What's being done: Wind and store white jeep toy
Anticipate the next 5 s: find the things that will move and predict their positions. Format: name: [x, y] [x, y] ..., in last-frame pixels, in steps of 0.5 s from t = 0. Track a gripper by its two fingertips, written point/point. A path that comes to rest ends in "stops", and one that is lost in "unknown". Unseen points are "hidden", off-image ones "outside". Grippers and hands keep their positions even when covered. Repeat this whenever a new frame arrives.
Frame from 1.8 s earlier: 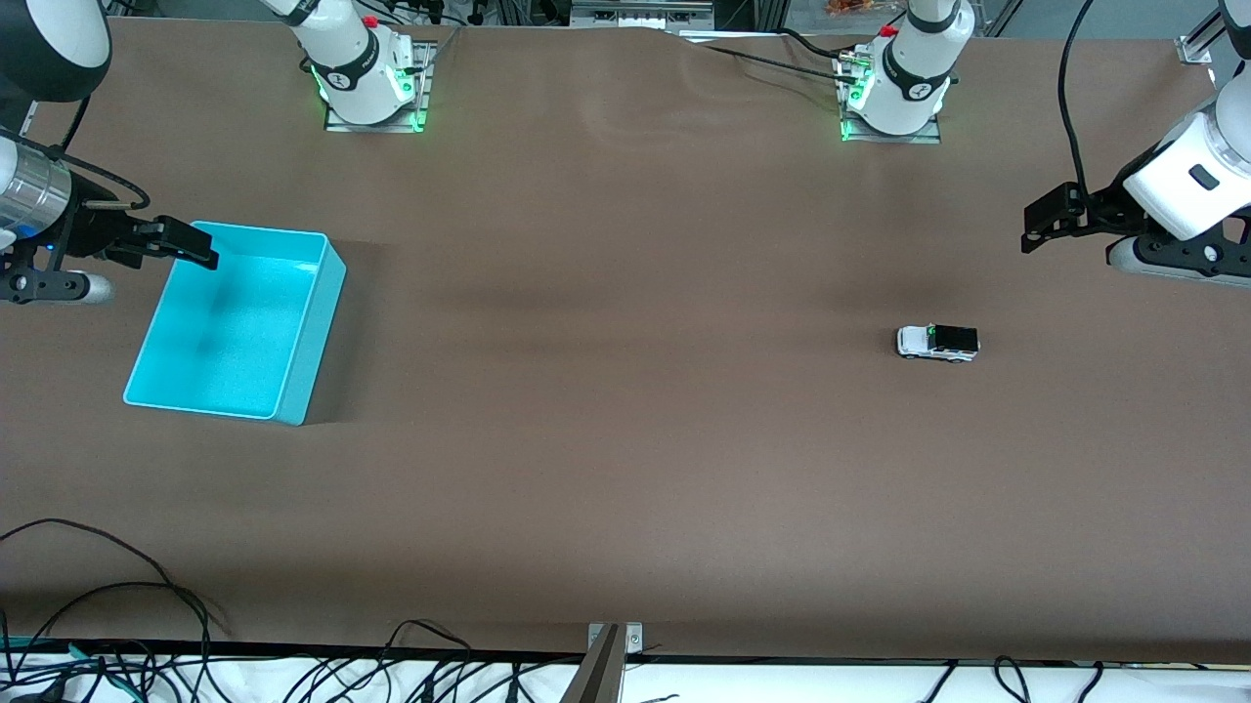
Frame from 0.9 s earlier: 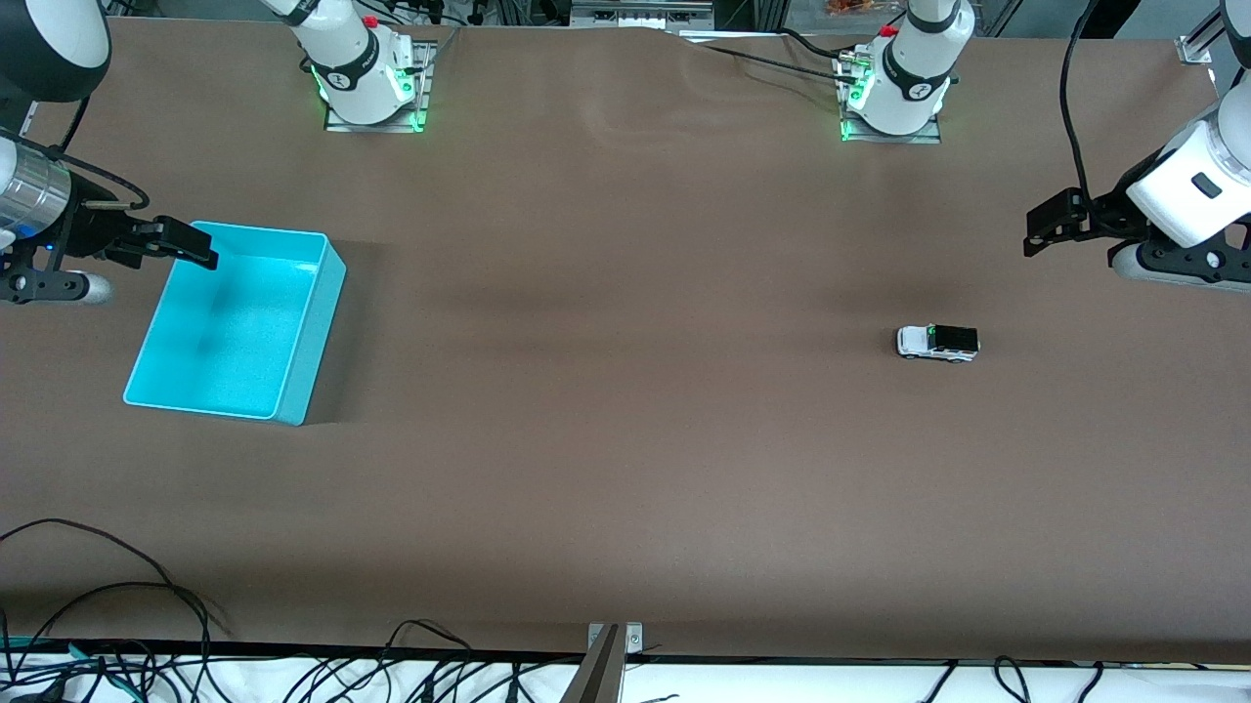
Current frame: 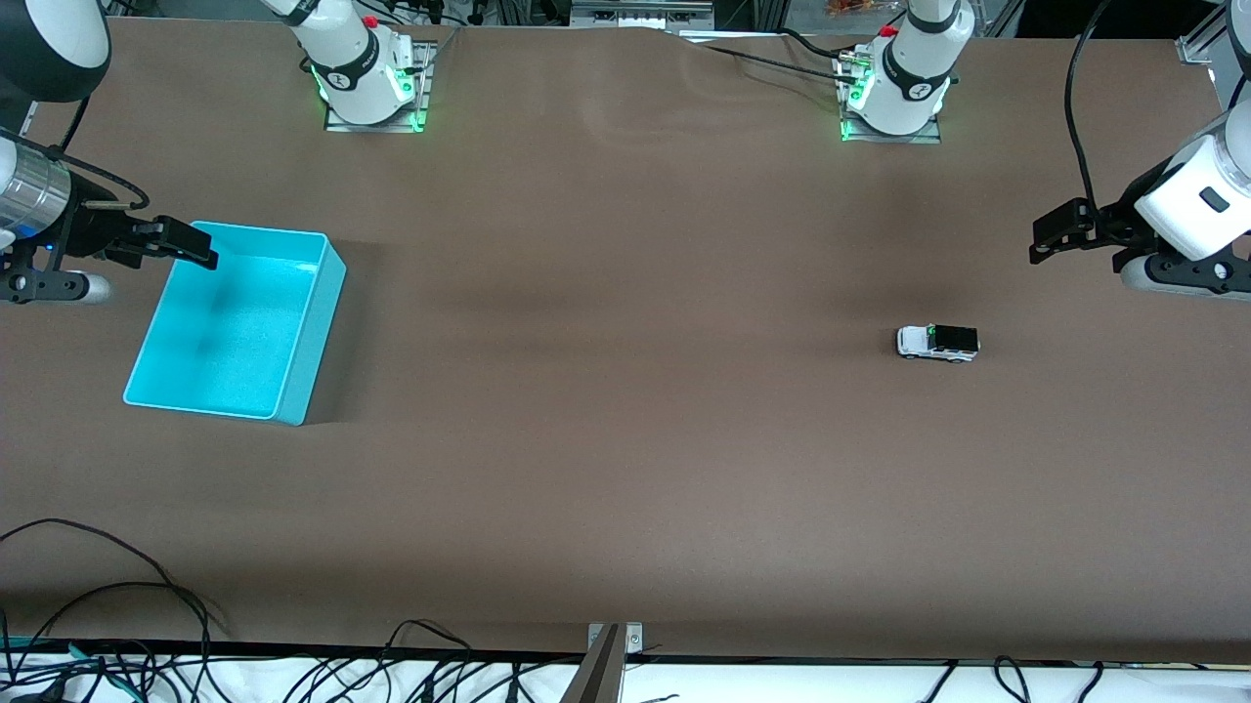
robot's left gripper: [1035, 255]/[1112, 263] [1035, 255]/[1112, 263] [1032, 255]/[1108, 264] [1026, 258]/[1101, 269] [1020, 262]/[1093, 281] [1015, 272]/[1081, 306] [1004, 290]/[1054, 339] [990, 305]/[1017, 362] [970, 313]/[979, 366] [959, 318]/[963, 368] [950, 315]/[953, 363]

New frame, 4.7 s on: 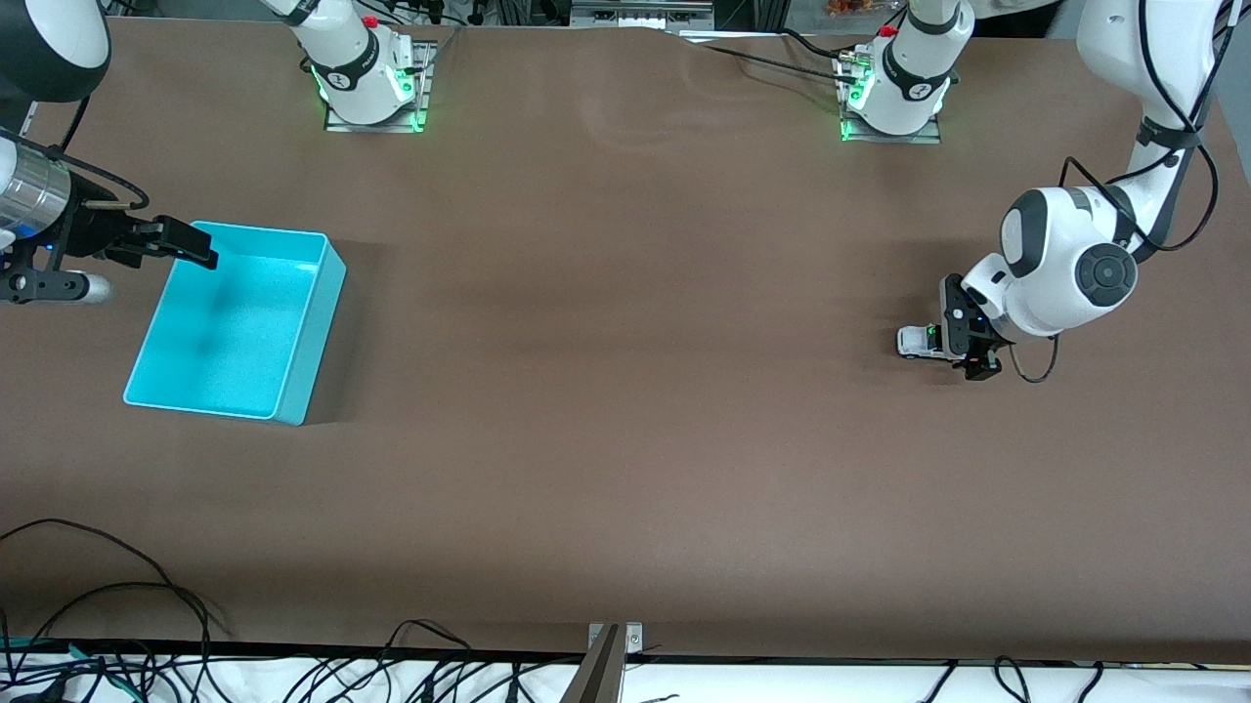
white toy jeep: [938, 342] [947, 342] [955, 342] [964, 342] [1016, 343] [1069, 344] [1065, 344] [1060, 344] [1020, 342] [927, 339] [800, 338]
robot's left gripper: [956, 316]/[959, 366] [946, 324]/[948, 359] [942, 329]/[943, 356] [972, 330]/[973, 356] [1035, 330]/[1037, 356] [1079, 331]/[1083, 357] [1093, 331]/[1097, 357] [1081, 326]/[1086, 371] [1103, 330]/[1105, 381] [1125, 322]/[1133, 380] [1092, 303]/[1114, 362]

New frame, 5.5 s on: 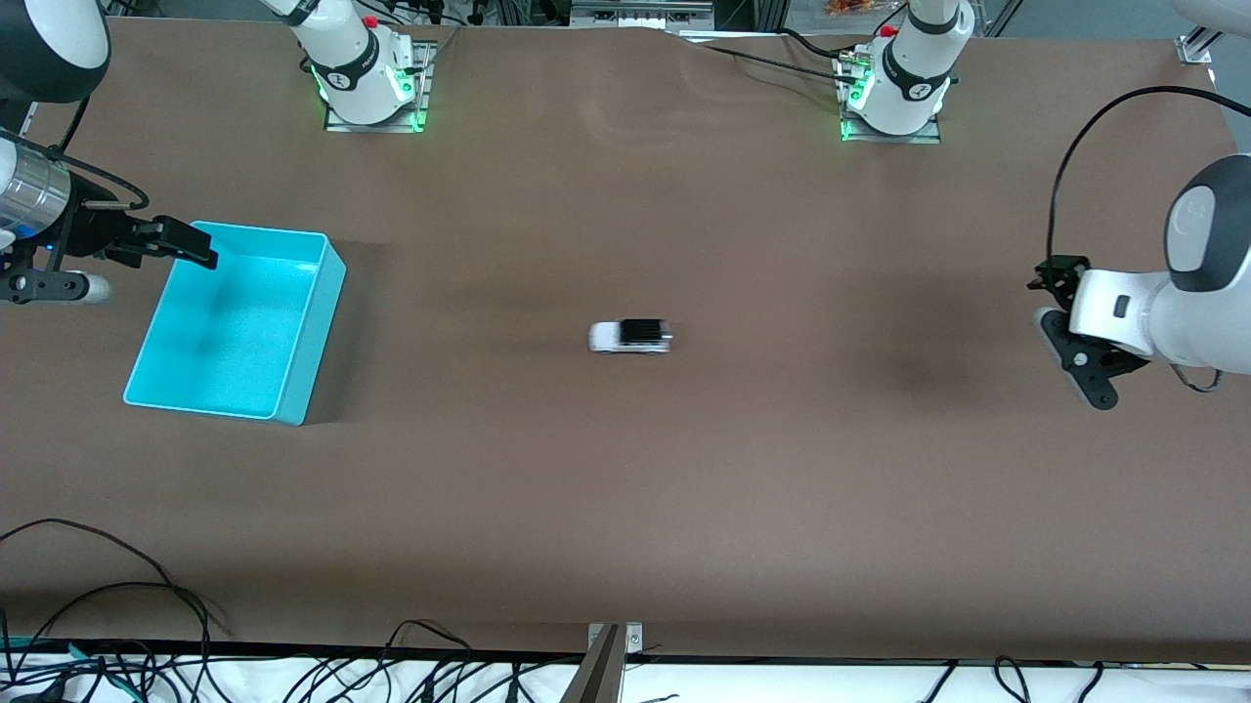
white toy jeep: [629, 336] [446, 336] [364, 338] [364, 338] [364, 338] [364, 338] [364, 338] [364, 338] [360, 341] [356, 346] [301, 343]
robot's left gripper: [1034, 284]/[1070, 339] [965, 276]/[1015, 322] [917, 274]/[979, 304] [924, 279]/[989, 305] [958, 291]/[1032, 313] [1000, 282]/[1077, 296] [1007, 261]/[1084, 275] [1007, 256]/[1083, 270] [1001, 269]/[1075, 279] [1010, 273]/[1085, 281] [1023, 275]/[1098, 281]
robot's right gripper: [142, 260]/[211, 261] [138, 260]/[206, 261] [145, 256]/[213, 257] [160, 265]/[228, 251] [211, 315]/[260, 269] [292, 345]/[317, 291] [339, 346]/[349, 295] [355, 355]/[364, 306] [364, 347]/[369, 321] [365, 353]/[369, 326] [305, 361]/[310, 329]

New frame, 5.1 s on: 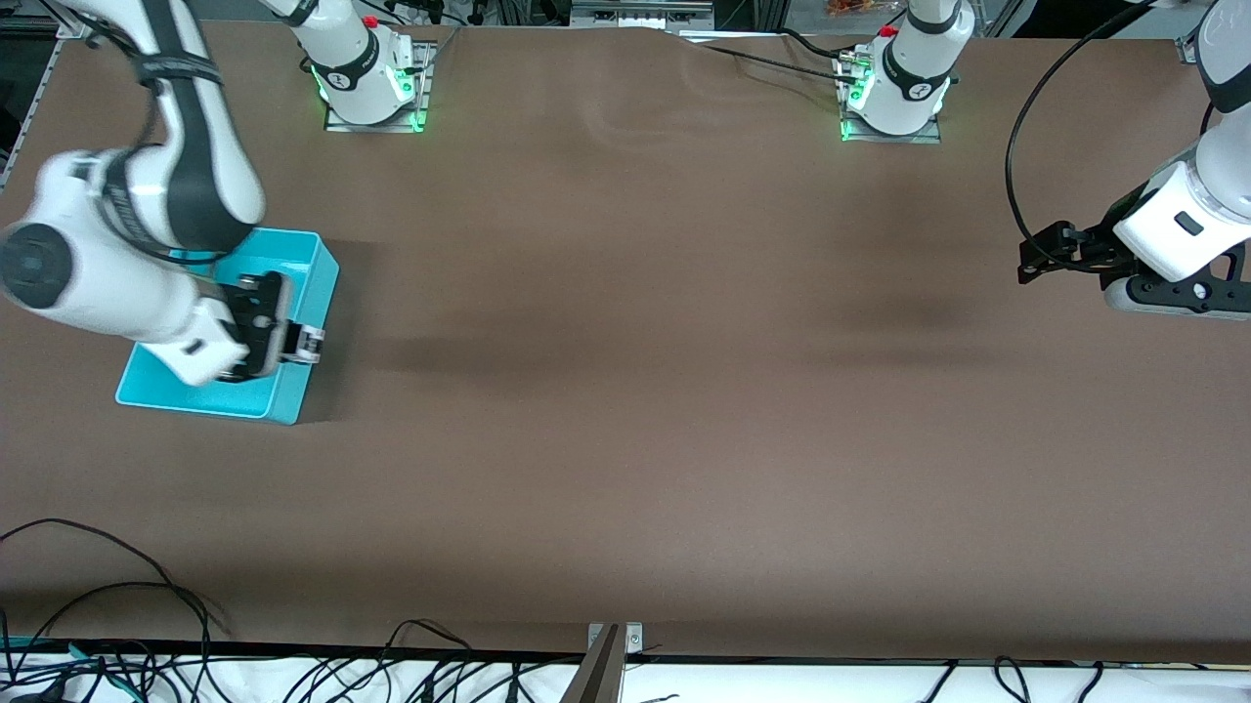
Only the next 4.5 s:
white toy jeep: [283, 342] [215, 309] [242, 297] [254, 295] stops
robot's right gripper: [277, 356]/[284, 324] [212, 325]/[219, 294] [241, 312]/[247, 284] [254, 308]/[258, 281] [260, 308]/[264, 281] [227, 329]/[232, 276] [180, 344]/[204, 283] [165, 328]/[225, 285] [149, 305]/[223, 298] [130, 293]/[204, 295]

